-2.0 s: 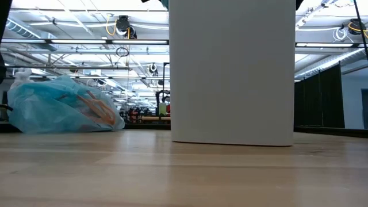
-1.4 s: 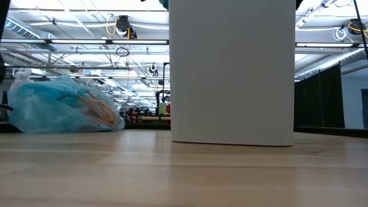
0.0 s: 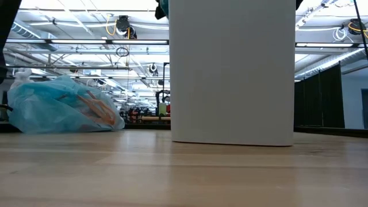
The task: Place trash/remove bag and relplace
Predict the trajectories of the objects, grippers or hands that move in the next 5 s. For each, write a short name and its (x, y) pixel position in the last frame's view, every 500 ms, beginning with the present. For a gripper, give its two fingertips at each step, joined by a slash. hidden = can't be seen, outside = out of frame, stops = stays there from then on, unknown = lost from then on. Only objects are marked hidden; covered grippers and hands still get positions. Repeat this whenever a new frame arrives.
white trash bin: (232, 67) (240, 67) stops
empty teal bin liner: (221, 8) (228, 12) (228, 11) (228, 11) (228, 10) (228, 10) (228, 10) (228, 10) (228, 10) hidden hidden
robot's left gripper: (185, 21)/(186, 19) (186, 28)/(187, 26) (182, 21)/(183, 18) (182, 21)/(183, 19) outside outside outside outside outside outside outside
robot's right gripper: (222, 28)/(222, 28) (226, 34)/(226, 34) (233, 34)/(233, 34) (246, 5)/(245, 12) outside outside outside outside outside outside outside

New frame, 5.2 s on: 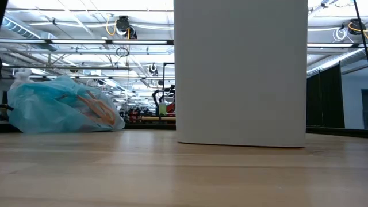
robot's left gripper: outside outside outside outside (197, 1)/(197, 1) outside outside outside outside outside outside

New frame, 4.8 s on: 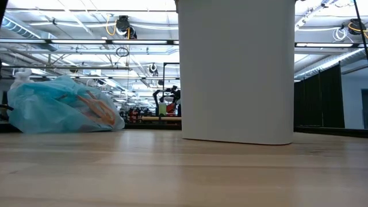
white trash bin: (237, 67) (236, 67) (237, 67) (276, 67) (291, 67) (300, 67) (276, 65) (217, 62) (185, 62) (181, 65) (182, 66)
empty teal bin liner: (237, 2) (238, 3) (238, 3) (267, 10) (283, 10) (292, 9) (275, 7) (228, 4) (192, 3) (185, 3) (185, 4)
robot's right gripper: outside outside outside outside outside outside (290, 2)/(286, 11) outside outside outside outside

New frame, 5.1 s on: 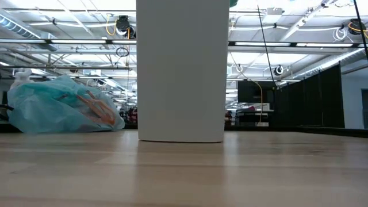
robot's left gripper: outside outside outside outside (162, 11)/(164, 4) (157, 20)/(160, 15) (147, 32)/(149, 26) (149, 39)/(150, 31) (141, 34)/(142, 25) outside outside
robot's right gripper: outside outside (196, 2)/(199, 7) (206, 21)/(208, 24) (204, 40)/(205, 42) (198, 38)/(199, 40) (198, 38)/(199, 41) (198, 39)/(200, 41) (199, 40)/(201, 42) (199, 40)/(201, 42) (211, 31)/(213, 32)

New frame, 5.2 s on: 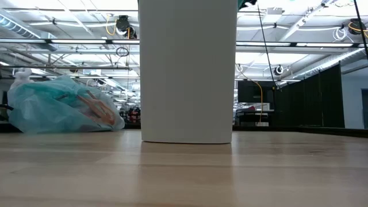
white trash bin: (187, 66) (187, 66) (188, 66) (188, 66) (206, 65) (212, 66) (210, 66) (211, 66) (211, 66) (220, 66) (223, 66)
empty teal bin liner: (190, 8) (190, 8) (191, 8) (191, 8) (206, 12) (208, 14) (205, 13) (207, 14) (207, 14) (214, 16) (217, 16)
robot's left gripper: outside outside outside outside (144, 28)/(160, 17) (159, 26)/(172, 14) outside outside outside outside outside
robot's right gripper: (225, 19)/(226, 20) (233, 20)/(233, 23) (222, 11)/(220, 18) (213, 17)/(211, 26) (215, 38)/(215, 39) (225, 43)/(225, 43) (225, 36)/(225, 37) (223, 34)/(223, 37) (222, 34)/(223, 37) (222, 36)/(223, 39) (220, 37)/(221, 39)

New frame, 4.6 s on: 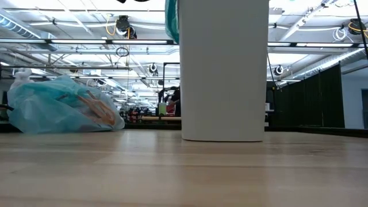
white trash bin: (223, 66) (223, 66) (216, 66) (219, 66) (213, 66) (207, 66) (201, 67) stops
empty teal bin liner: (217, 16) (217, 16) (211, 15) (213, 15) (209, 14) (204, 12) (200, 9) stops
robot's left gripper: outside outside outside outside (202, 7)/(202, 7) (176, 10)/(176, 10) outside outside outside outside outside
robot's right gripper: (222, 37)/(223, 39) (219, 40)/(220, 41) (220, 30)/(220, 34) (224, 33)/(224, 38) (228, 34)/(228, 40) (230, 31)/(230, 38) stops

